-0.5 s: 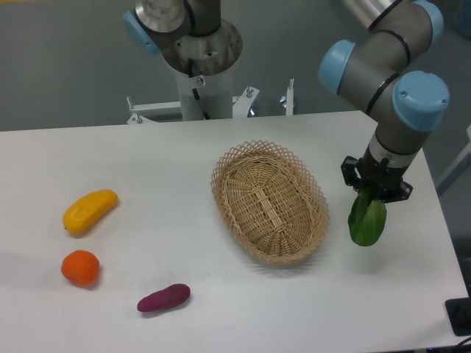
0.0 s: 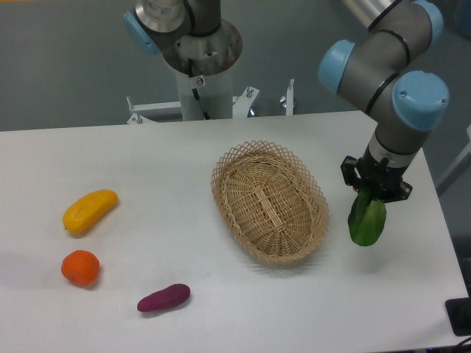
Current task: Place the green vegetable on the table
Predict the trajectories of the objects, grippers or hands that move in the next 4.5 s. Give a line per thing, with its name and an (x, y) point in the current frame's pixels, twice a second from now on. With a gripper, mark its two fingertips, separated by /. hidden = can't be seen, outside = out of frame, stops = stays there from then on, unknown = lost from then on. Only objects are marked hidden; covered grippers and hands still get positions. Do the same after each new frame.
green bok choy: (369, 213) (343, 218) (317, 224) (291, 230) (234, 222) (176, 212) (132, 215) (117, 221) stops
robot gripper: (362, 197)/(383, 202) (337, 202)/(356, 208) (311, 206)/(330, 214) (286, 211)/(304, 220) (229, 205)/(247, 217) (175, 197)/(192, 211) (135, 192)/(152, 208) (120, 192)/(140, 211) (154, 185)/(194, 219) (263, 180)/(308, 207)

